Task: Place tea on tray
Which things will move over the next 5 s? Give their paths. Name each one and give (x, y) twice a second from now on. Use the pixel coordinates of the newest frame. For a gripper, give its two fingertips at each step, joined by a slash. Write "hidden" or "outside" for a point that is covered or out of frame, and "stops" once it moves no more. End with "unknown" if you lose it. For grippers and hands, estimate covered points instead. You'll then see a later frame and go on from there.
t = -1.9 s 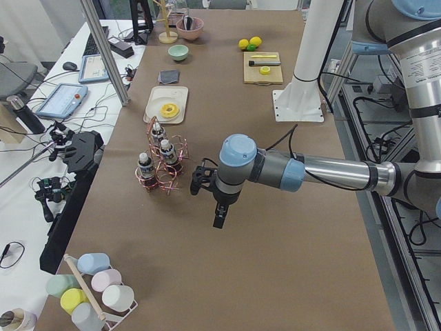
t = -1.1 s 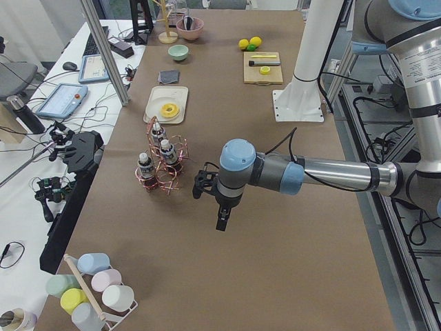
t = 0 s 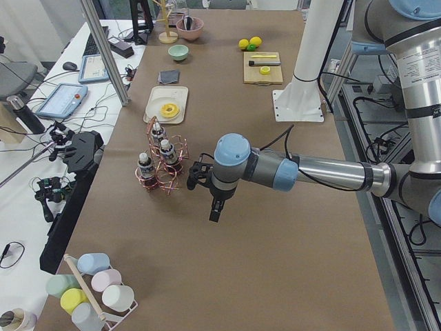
robot's left gripper: (214, 217)/(221, 195) (201, 194)/(209, 173) (186, 158)/(193, 140) (179, 148)/(187, 132) (171, 149)/(180, 136) (167, 150)/(176, 137) (164, 150)/(173, 137) (164, 150)/(171, 139) (162, 149)/(169, 140) (162, 146)/(166, 141) (159, 141)/(162, 136)

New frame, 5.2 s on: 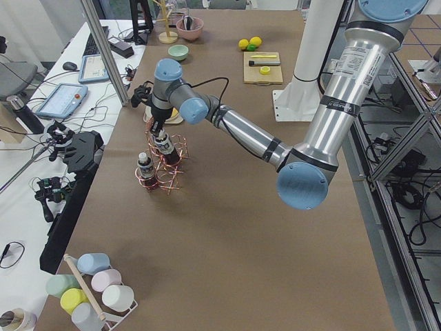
dark tea bottle with white cap: (167, 148) (172, 134) (179, 120) (201, 103) (221, 97) (230, 94) stops
robot's left gripper: (157, 136)/(160, 130) (153, 117)/(156, 112) (171, 103)/(173, 98) (194, 88)/(196, 84) (219, 81)/(220, 77) (229, 80)/(230, 76) (230, 80)/(231, 75) (228, 79)/(231, 69) (209, 94)/(214, 82) (198, 114)/(203, 101) (199, 125)/(204, 110)
robot's right gripper: outside outside outside outside outside outside outside (222, 5)/(220, 1) (222, 36)/(222, 30) (236, 59)/(237, 52) (242, 71)/(241, 63)

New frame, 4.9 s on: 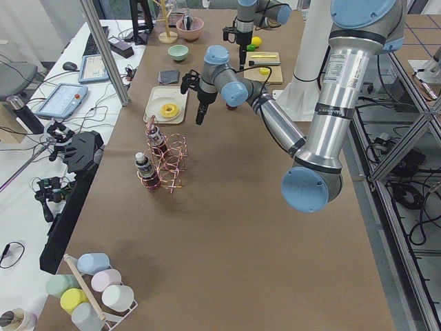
dark tea bottle with white cap: (232, 93) (232, 93) (232, 93) (232, 93) (222, 88) (209, 81) (192, 76) (170, 77) stops
robot's left gripper: (199, 124)/(204, 109) (200, 126)/(205, 111) (201, 126)/(206, 111) (201, 127)/(206, 111) (201, 127)/(206, 112) (199, 130)/(203, 115) (195, 140)/(199, 124) stops
robot's right gripper: (242, 69)/(241, 61) (240, 76)/(240, 67) (236, 80)/(236, 71) (232, 81)/(231, 73) (231, 79)/(231, 76) (220, 70)/(220, 67) (186, 62)/(187, 59) (166, 63)/(166, 60) (162, 65)/(163, 62) stops

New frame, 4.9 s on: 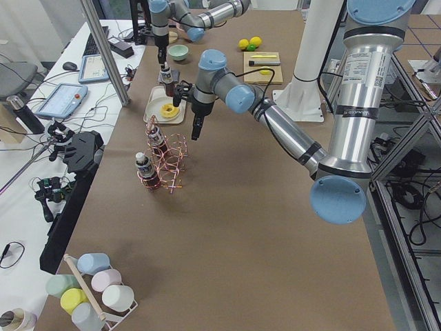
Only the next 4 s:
robot's left gripper: (194, 139)/(197, 123) (193, 136)/(196, 120) (187, 142)/(192, 124) (190, 178)/(197, 158) (200, 217)/(209, 194) (206, 237)/(214, 213) (207, 239)/(215, 215) (204, 232)/(213, 209) (206, 232)/(214, 208)
robot's right gripper: (163, 67)/(164, 62) (160, 51)/(163, 43) (186, 21)/(185, 14) (210, 5)/outside outside outside stops

